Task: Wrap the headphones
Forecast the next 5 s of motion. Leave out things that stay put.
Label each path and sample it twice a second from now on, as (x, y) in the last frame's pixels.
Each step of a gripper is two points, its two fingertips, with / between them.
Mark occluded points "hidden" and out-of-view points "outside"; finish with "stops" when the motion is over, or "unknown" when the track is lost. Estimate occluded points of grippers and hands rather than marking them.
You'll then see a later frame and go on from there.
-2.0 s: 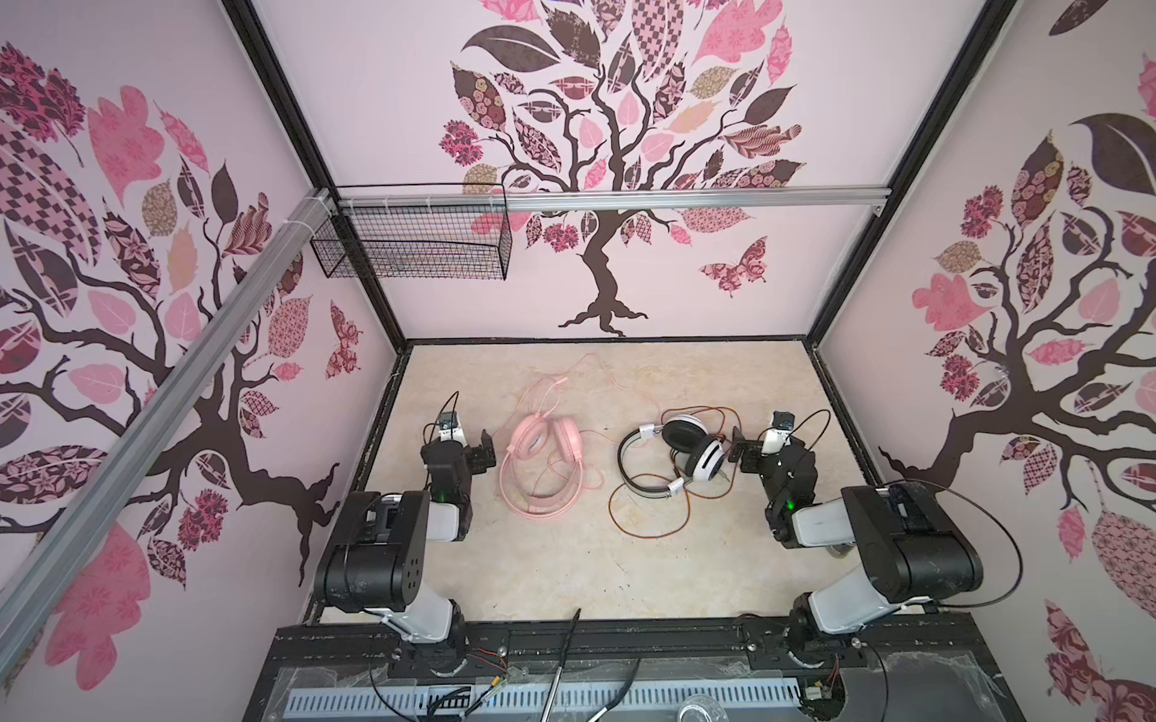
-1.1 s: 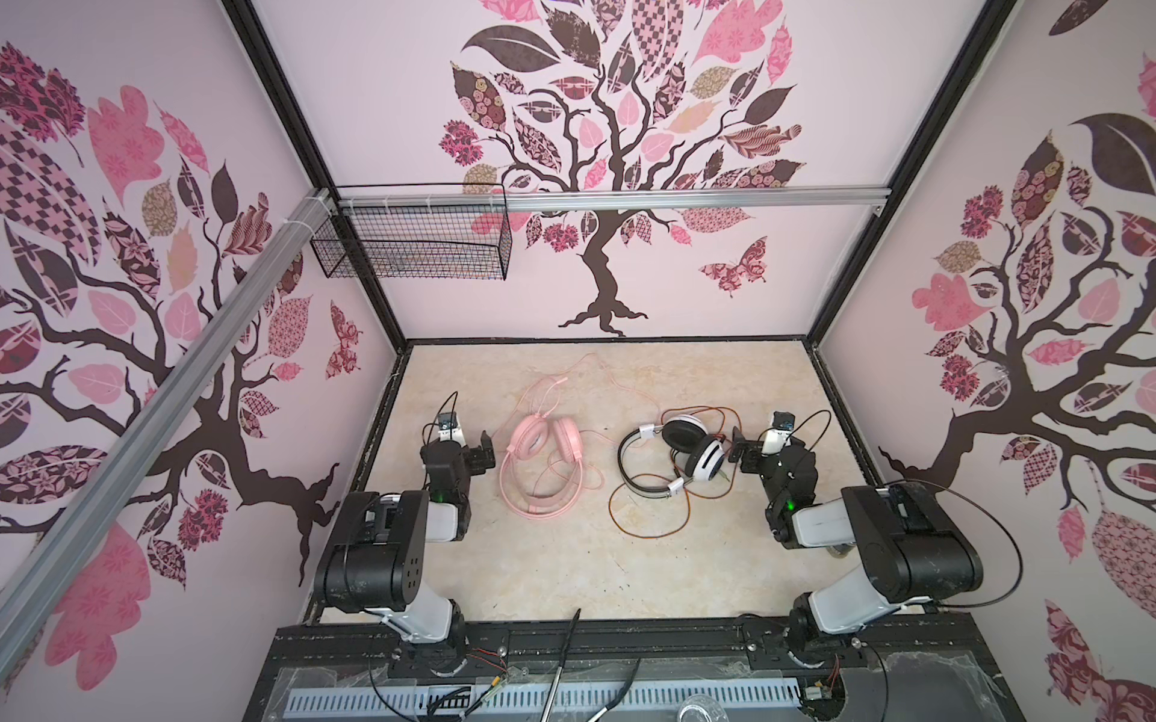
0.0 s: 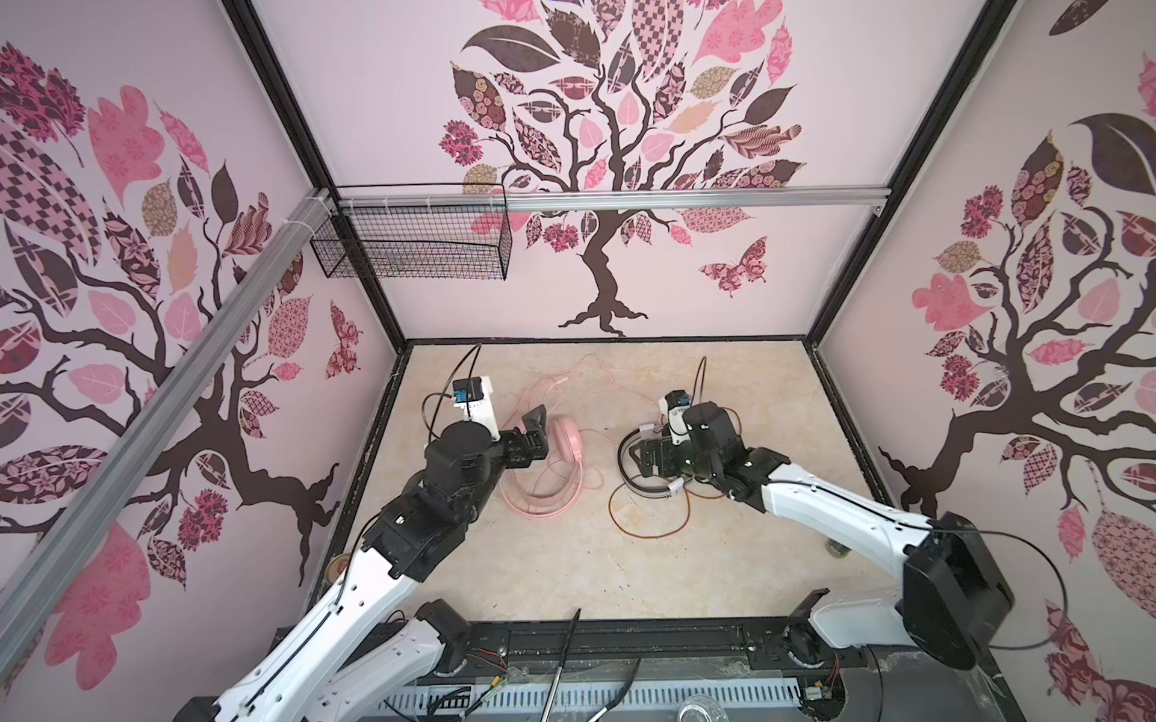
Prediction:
pink headphones with cable: (542, 460) (542, 460) (545, 461) (562, 467) (581, 454) (595, 445) (607, 443) (605, 444) (601, 447) (595, 449) (579, 444)
robot's left gripper: (496, 414)/(547, 410) (455, 430)/(509, 427) (466, 434)/(518, 433) (467, 441)/(519, 437) (489, 453)/(538, 447) (537, 481)/(582, 475) (549, 493)/(588, 477) (547, 489)/(578, 476) (542, 488)/(576, 476) (552, 480)/(563, 476) (552, 478)/(555, 477)
robot's right gripper: (630, 451)/(667, 444) (556, 436)/(593, 423) (549, 431)/(581, 422) (572, 437)/(587, 433) (609, 422)/(623, 420) (627, 423)/(642, 425) (645, 420)/(659, 424) (639, 424)/(653, 428) (633, 428)/(648, 431) (632, 427)/(646, 430) (622, 421)/(652, 425)

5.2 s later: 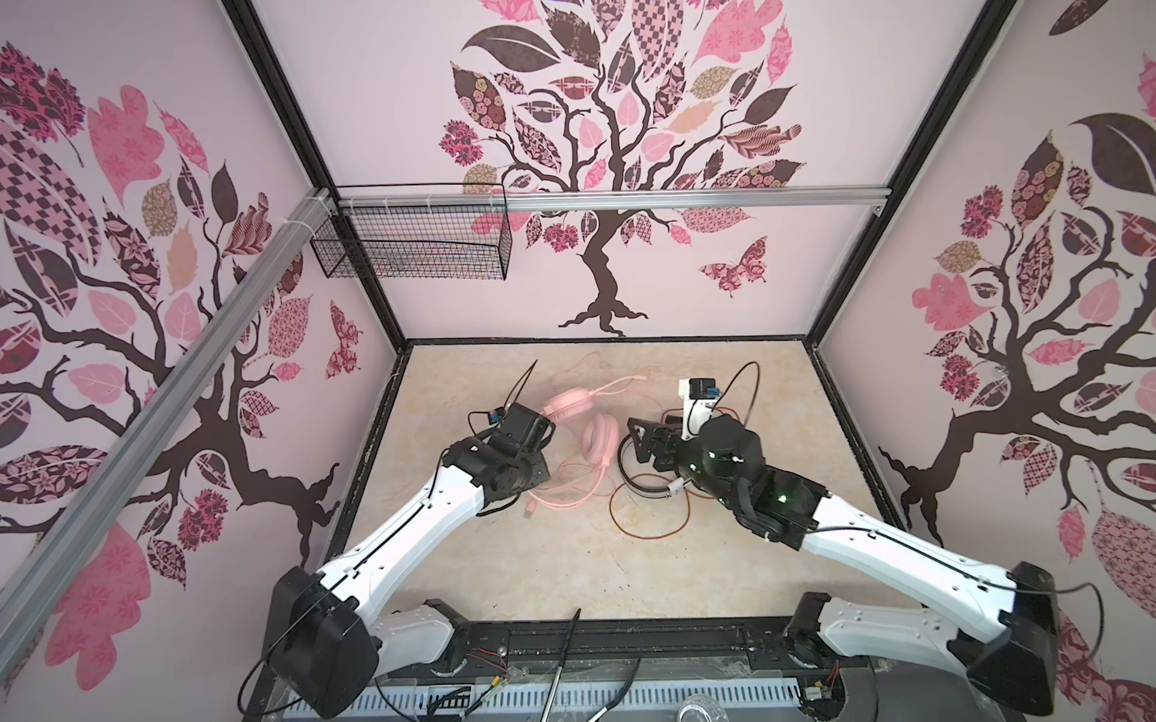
pink headphones with cable: (573, 442) (579, 444) (589, 458) (597, 465) (607, 468) (613, 469) (612, 463) (611, 454) stops
robot's left gripper: (528, 473)/(531, 472) (532, 464)/(535, 464) (539, 473)/(542, 473) (562, 480)/(564, 479) (569, 485)/(571, 485) (557, 482)/(579, 481) (554, 473)/(596, 462) (548, 496)/(584, 484) (548, 482)/(584, 469) (561, 468)/(583, 460) (565, 473)/(581, 467)
robot's right gripper: (629, 420)/(666, 418) (691, 418)/(720, 422) (649, 458)/(666, 455) (642, 460)/(673, 475) (629, 453)/(660, 470) (646, 462)/(660, 470) (652, 452)/(666, 458) (651, 441)/(665, 448) (653, 437)/(667, 443) stops

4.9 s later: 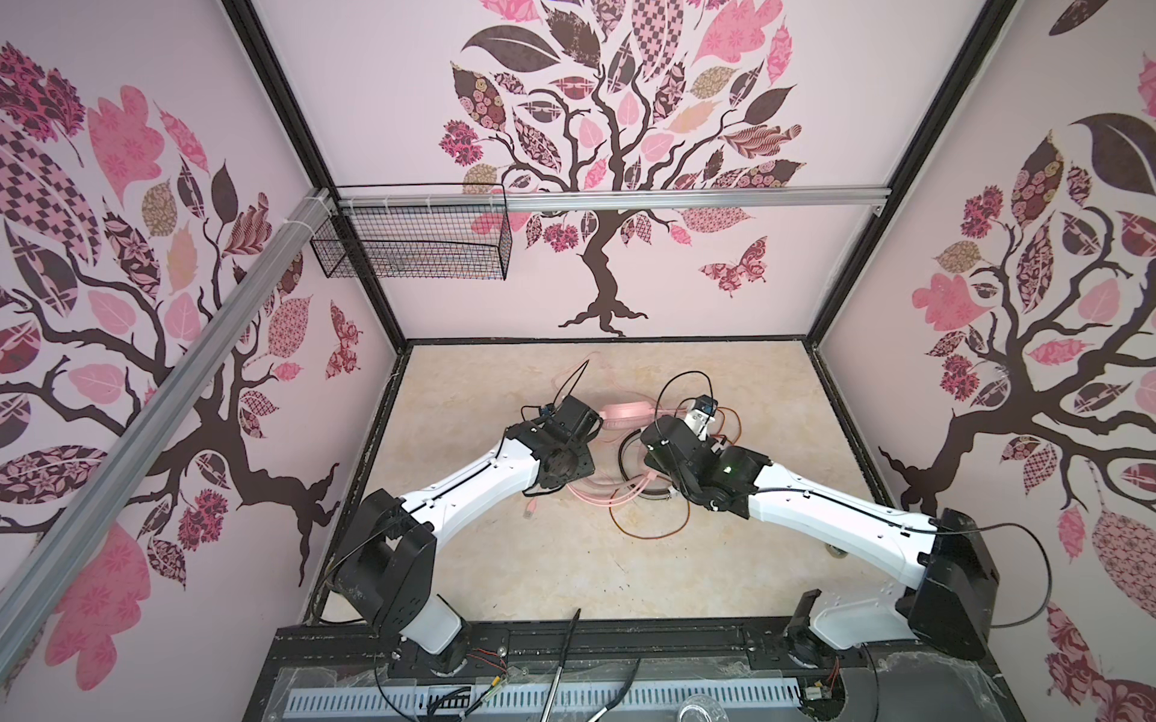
pink headphones with cable: (616, 449) (616, 446) (558, 399) (569, 395) (576, 404) (578, 414) (585, 399) (585, 390) (585, 381) (576, 381) (546, 389)
robot's left gripper: (563, 472)/(584, 465) (569, 471)/(572, 470) (513, 441)/(516, 440) (530, 438)/(533, 437) (544, 447)/(546, 446) (549, 459)/(551, 458) (562, 447)/(564, 446) (568, 433)/(570, 431) (568, 432)/(570, 430) (561, 434)/(564, 432) (485, 422)/(488, 420)
robot's right gripper: (658, 438)/(672, 445) (657, 435)/(676, 444) (669, 432)/(710, 433) (680, 456)/(702, 469) (667, 470)/(687, 457) (655, 476)/(671, 462) (640, 480)/(658, 466) (627, 466)/(642, 451) (606, 451)/(615, 439) (600, 448)/(601, 447) (641, 454)/(642, 453)

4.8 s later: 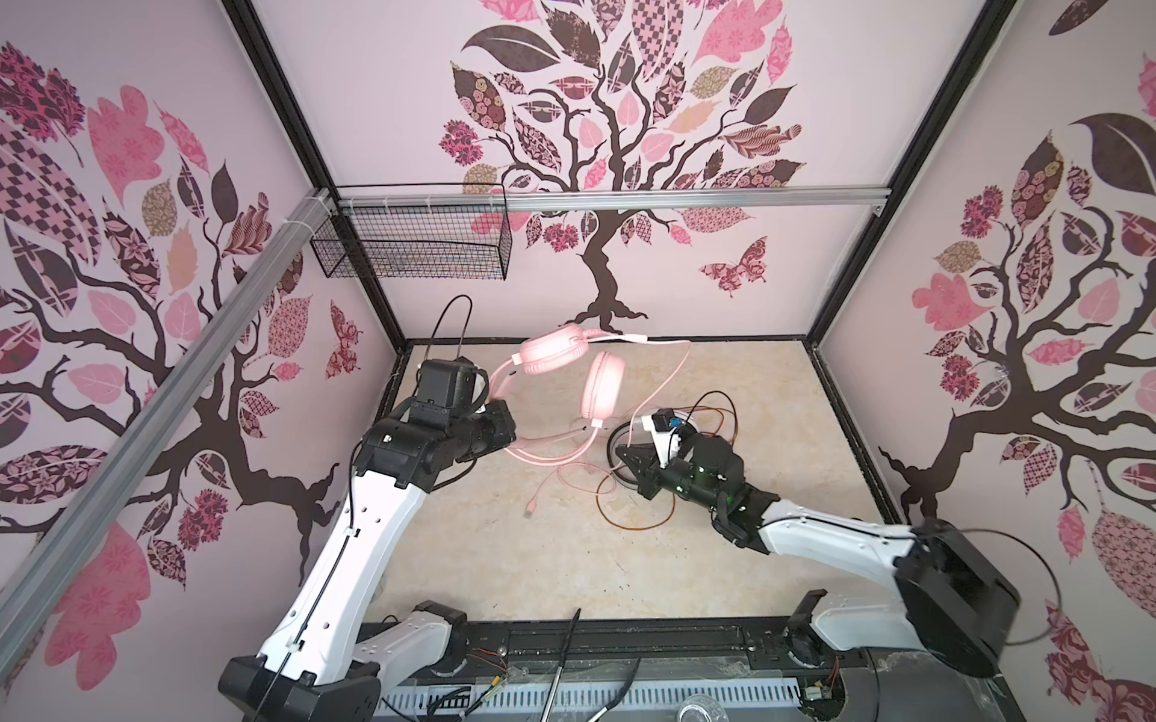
pink headphones with cable: (562, 390) (522, 388) (508, 392) (563, 434) (566, 442) (565, 447) (597, 491) (616, 507) (616, 494) (574, 412) (567, 406)
robot's left gripper: (511, 426)/(514, 425) (453, 421)/(457, 419) (429, 419)/(433, 418) (487, 418)/(491, 419) (480, 428)/(484, 429) (471, 432)/(475, 432) (525, 473)/(528, 475) (553, 487)/(556, 489) (560, 489)/(563, 491) (517, 429)/(520, 429) (502, 421)/(506, 421)
robot's right gripper: (618, 449)/(619, 448) (657, 495)/(659, 494) (641, 475)/(642, 473) (645, 445)/(646, 443) (662, 439)/(663, 437) (659, 448)/(660, 446) (649, 395)/(651, 392) (630, 372)/(631, 370) (608, 403)/(609, 401) (625, 472)/(641, 455) (610, 484)/(623, 469)

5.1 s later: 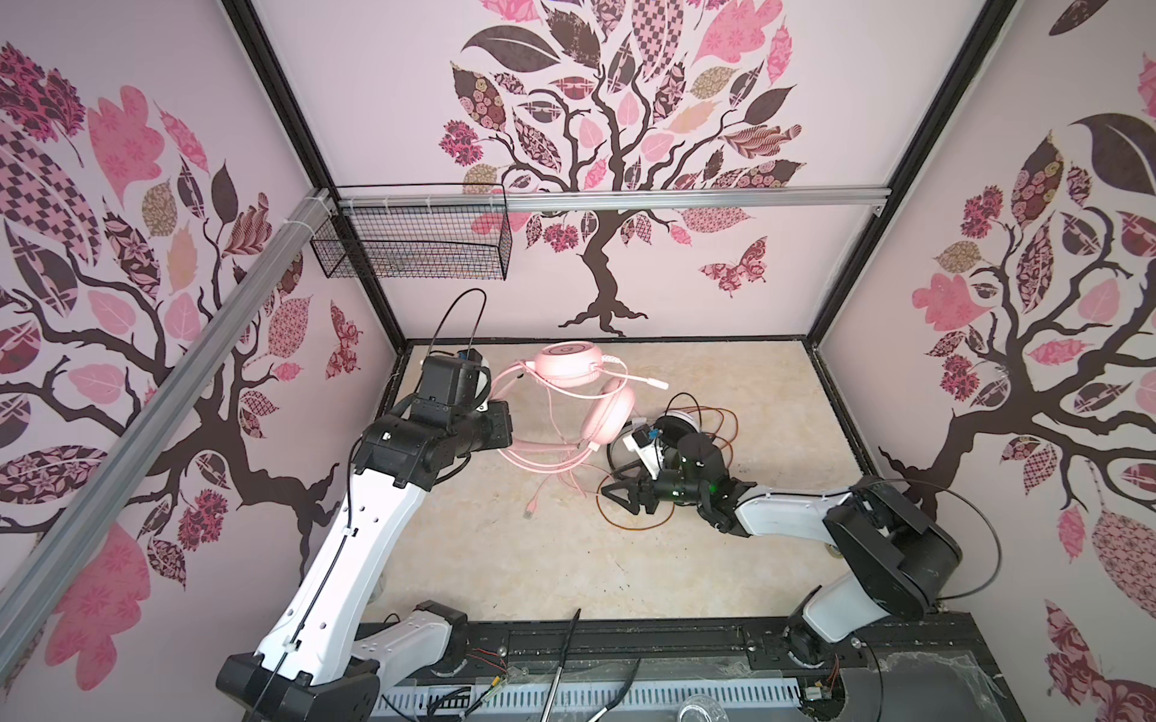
pink headphones with cable: (565, 404) (568, 391) (564, 380) (558, 369) (558, 366) (553, 367) (541, 369) (533, 371) (536, 378) (544, 389) (547, 388)
robot's left gripper: (502, 421)/(506, 421) (505, 409)/(509, 409) (508, 403)/(511, 402) (501, 392)/(504, 391) (501, 391)/(505, 390) (502, 391)/(505, 390) (486, 390)/(490, 389) (456, 389)/(459, 388) (480, 390)/(484, 391) (492, 389)/(495, 390) (479, 380)/(482, 381)
robot's right gripper: (602, 491)/(613, 475) (586, 491)/(593, 477) (575, 491)/(581, 479) (590, 508)/(591, 505) (576, 493)/(589, 477) (575, 485)/(578, 481) (584, 512)/(585, 510) (630, 513)/(631, 511) (648, 469)/(649, 467) (662, 438)/(664, 436) (649, 448)/(650, 446)

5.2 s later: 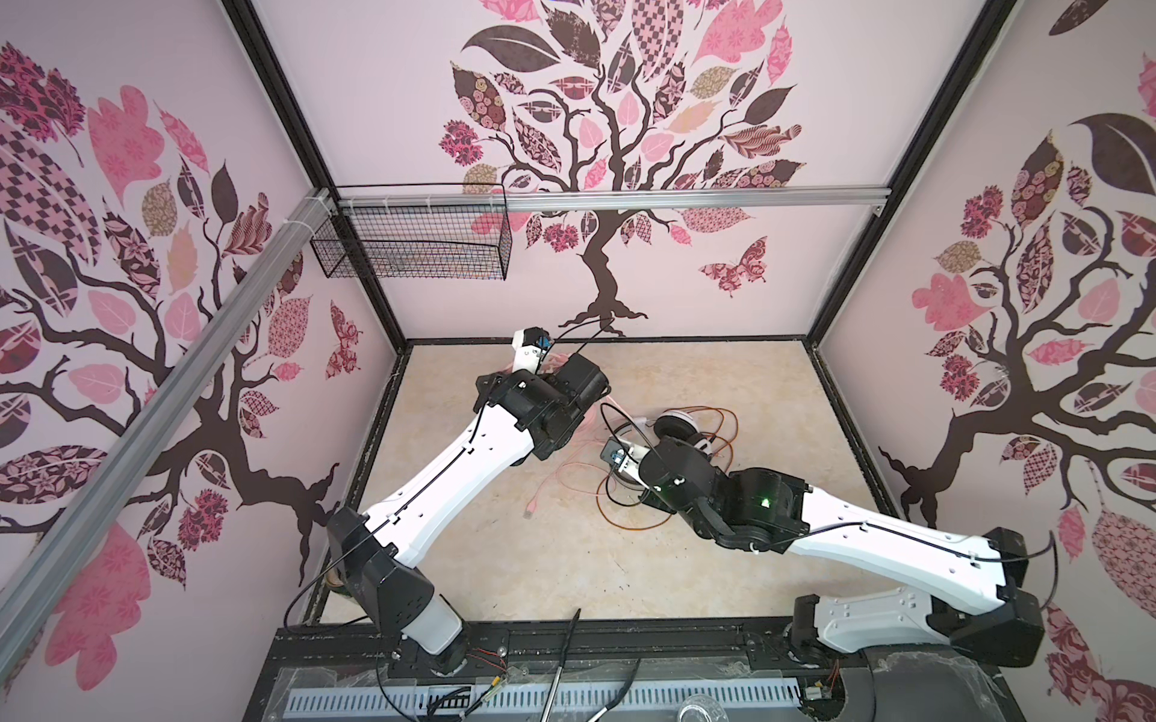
pink headphones with cable: (547, 384) (546, 393) (585, 469) (620, 482) (629, 489) (631, 476) (634, 447) (627, 405) (612, 378) (586, 364) (567, 366)
robot's left gripper: (480, 379)/(483, 380) (480, 386)/(483, 388) (516, 435)/(519, 437) (552, 461)/(555, 463) (560, 470)/(563, 471) (568, 472)/(572, 473) (573, 444)/(577, 445) (563, 409)/(566, 410) (549, 388)/(552, 388) (517, 374)/(521, 374) (482, 375)/(486, 375)
robot's right gripper: (646, 450)/(647, 448) (652, 434)/(653, 432) (641, 431)/(643, 428) (638, 418)/(639, 416) (639, 419)/(661, 391) (637, 439)/(657, 416) (625, 476)/(639, 456) (606, 440)/(622, 424) (595, 423)/(596, 422) (587, 496)/(588, 494) (640, 516)/(641, 514)

